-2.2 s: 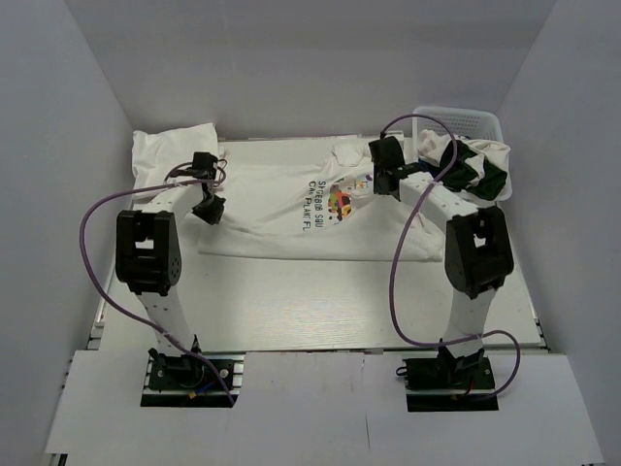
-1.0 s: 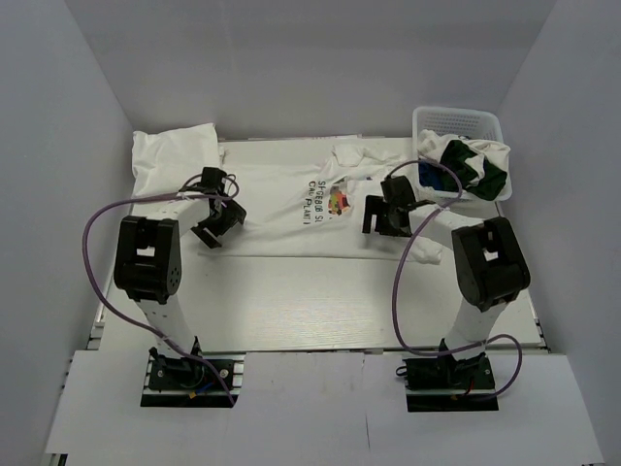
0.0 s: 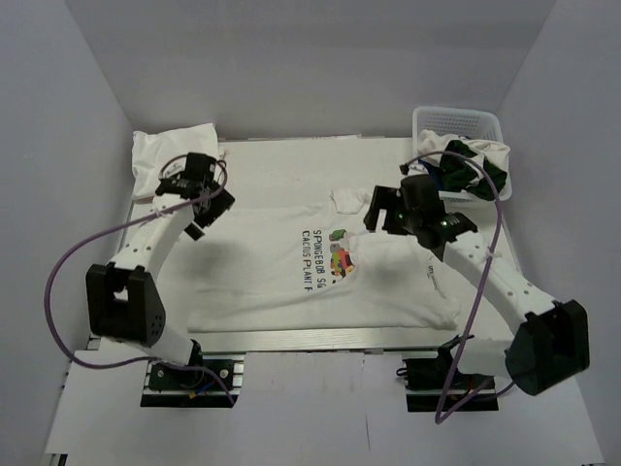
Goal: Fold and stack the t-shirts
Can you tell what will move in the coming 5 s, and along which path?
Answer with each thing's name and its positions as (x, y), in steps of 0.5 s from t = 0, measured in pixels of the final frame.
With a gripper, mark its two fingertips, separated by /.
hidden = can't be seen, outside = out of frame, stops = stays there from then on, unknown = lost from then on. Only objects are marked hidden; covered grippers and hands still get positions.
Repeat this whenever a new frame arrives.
white t-shirt with cartoon print: (318, 264) (318, 264) (318, 264) (318, 264) (318, 264) (318, 264) (319, 276) (320, 282) stops
robot's left gripper: (203, 233)/(225, 210) (201, 218)/(220, 200) (202, 217)/(216, 204) (206, 211)/(206, 211) (206, 212)/(206, 212) (202, 217)/(202, 217) (197, 237)/(197, 237) (194, 262)/(195, 261) (185, 267)/(204, 242) (205, 273)/(226, 251) (204, 274)/(225, 253)
robot's right gripper: (366, 220)/(395, 223) (365, 184)/(393, 189) (367, 196)/(394, 199) (362, 192)/(389, 195) (364, 195)/(364, 195) (376, 195)/(376, 195) (393, 221)/(393, 221) (397, 275)/(406, 276) (390, 267)/(419, 272) (381, 276)/(409, 281) (395, 271)/(421, 282)

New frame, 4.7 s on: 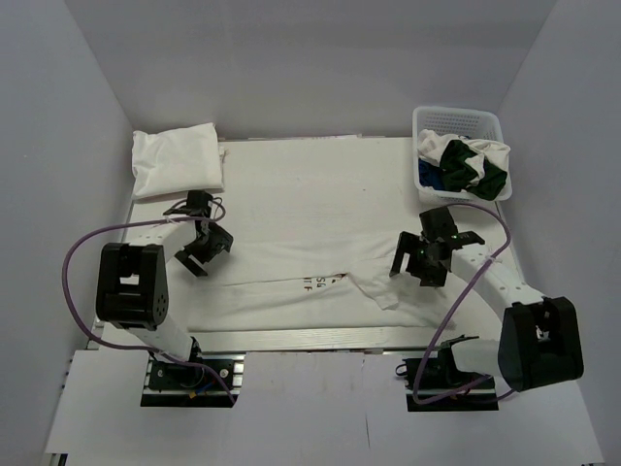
white t-shirt with cartoon print: (320, 282) (320, 282) (316, 280) (311, 278) stops
robot's left gripper: (205, 274)/(225, 252) (204, 274)/(225, 253) (200, 273)/(220, 252) (195, 267)/(215, 247) (186, 261)/(207, 241) (181, 255)/(203, 234) (181, 257)/(202, 236) (179, 258)/(201, 237) (179, 258)/(202, 237) (235, 260)/(261, 246) (307, 281)/(328, 284)
robot's right gripper: (391, 274)/(420, 283) (398, 267)/(418, 276) (397, 257)/(422, 267) (374, 263)/(401, 265) (351, 302)/(370, 294) (362, 295)/(372, 292) (358, 290)/(358, 290) (333, 292)/(333, 292) (322, 293)/(345, 284) (365, 282)/(393, 282) (376, 282)/(394, 285)

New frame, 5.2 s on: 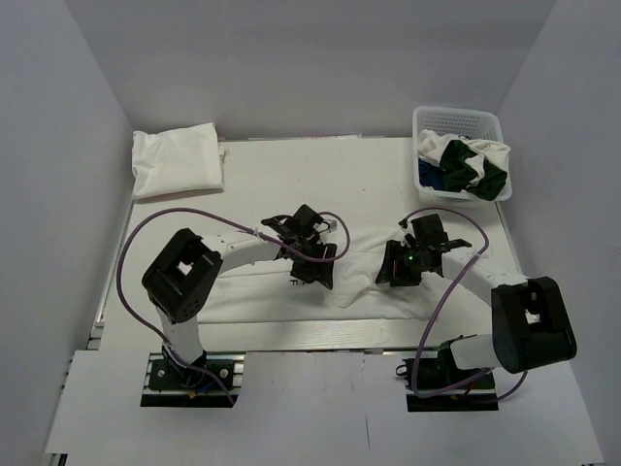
robot's left gripper: (315, 283)/(332, 287) (329, 284)/(329, 284) (330, 274)/(330, 274) (320, 268)/(342, 273) (333, 269)/(333, 269) (330, 258)/(330, 258) (331, 261)/(331, 261) (309, 264)/(334, 266) (312, 288)/(335, 291) (327, 298)/(333, 299) (331, 298)/(332, 298)
robot's right gripper: (376, 280)/(391, 283) (382, 278)/(382, 278) (386, 268)/(386, 268) (395, 266)/(395, 266) (393, 262)/(393, 262) (400, 266)/(400, 266) (395, 270)/(395, 270) (389, 255)/(409, 261) (376, 286)/(393, 288) (375, 299)/(385, 300) (380, 301)/(391, 302)

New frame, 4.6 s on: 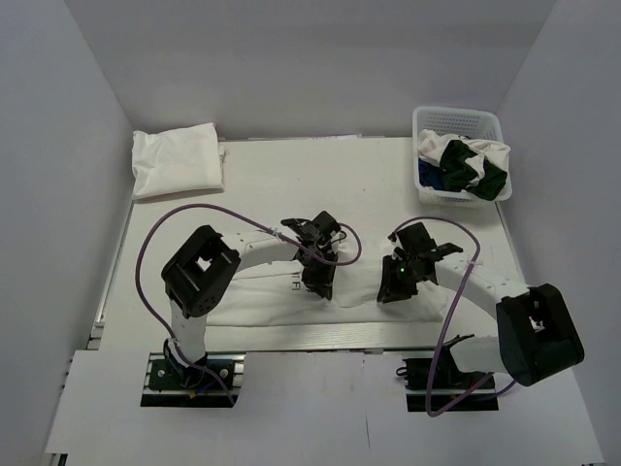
white t-shirt with cartoon print: (310, 281) (310, 281) (311, 281) (314, 288) (314, 290) (314, 290) (314, 289) (313, 272) (311, 252) (308, 247) (307, 247)
robot's left gripper: (329, 298)/(331, 298) (331, 298)/(332, 298) (333, 299)/(334, 299) (339, 303)/(340, 304) (308, 291)/(335, 299) (263, 267)/(295, 267) (231, 283)/(262, 276) (228, 283)/(256, 271) (224, 269)/(252, 256) (207, 307)/(235, 290) (251, 281)/(282, 273)
robot's right gripper: (378, 299)/(383, 300) (380, 301)/(391, 302) (382, 302)/(382, 302) (386, 302)/(386, 302) (399, 310)/(399, 310) (425, 315)/(425, 315) (399, 291)/(432, 295) (380, 253)/(408, 260) (371, 207)/(395, 216) (354, 174)/(376, 181) (358, 181)/(385, 184)

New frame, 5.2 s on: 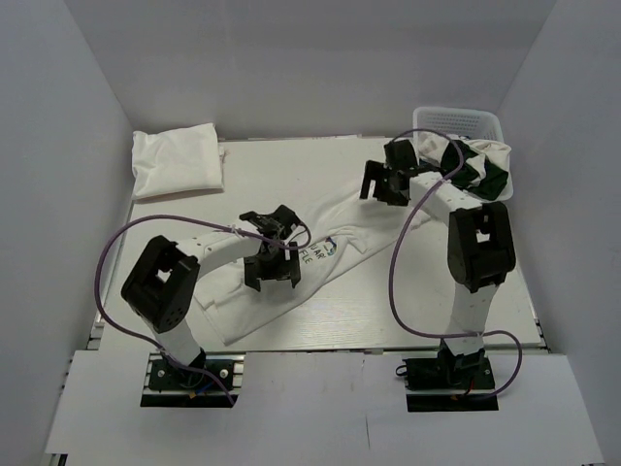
white t-shirt with cartoon print: (307, 247) (306, 245) (305, 241) (304, 231) (304, 231) (307, 233) (313, 232) (318, 232) (321, 231) (329, 225) (334, 222)
robot's left gripper: (260, 288)/(292, 285) (251, 310)/(282, 302) (223, 335)/(254, 324) (250, 265)/(282, 261) (245, 283)/(275, 281) (259, 286)/(289, 281) (282, 289)/(311, 281) (287, 289)/(319, 288) (286, 288)/(316, 292) (299, 287)/(330, 291) (317, 285)/(348, 287)
robot's right gripper: (362, 197)/(388, 202) (359, 194)/(383, 203) (349, 179)/(372, 187) (344, 159)/(365, 164) (344, 166)/(368, 165) (338, 191)/(362, 193) (330, 166)/(352, 170) (339, 167)/(363, 167) (332, 201)/(356, 201) (321, 174)/(343, 176) (323, 167)/(345, 168)

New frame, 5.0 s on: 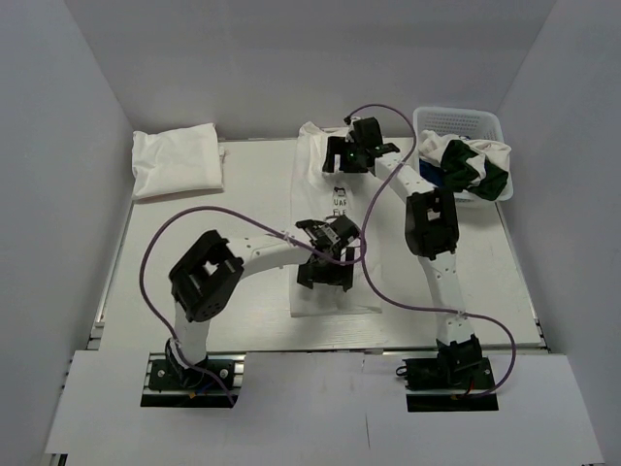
robot's left gripper: (313, 286)/(345, 288) (254, 270)/(284, 262) (245, 261)/(276, 251) (246, 265)/(277, 256) (248, 267)/(278, 258) (248, 267)/(278, 258) (250, 270)/(280, 261) (254, 280)/(284, 273) (271, 313)/(297, 311) (288, 320)/(288, 320) (300, 293)/(300, 293)
robot's right gripper: (324, 168)/(347, 169) (343, 206)/(372, 204) (341, 298)/(368, 288) (333, 297)/(353, 290) (344, 294)/(344, 294) (349, 304)/(349, 304) (339, 320)/(339, 320) (318, 319)/(339, 301) (354, 319)/(383, 314) (363, 325)/(370, 325) (365, 299)/(365, 299)

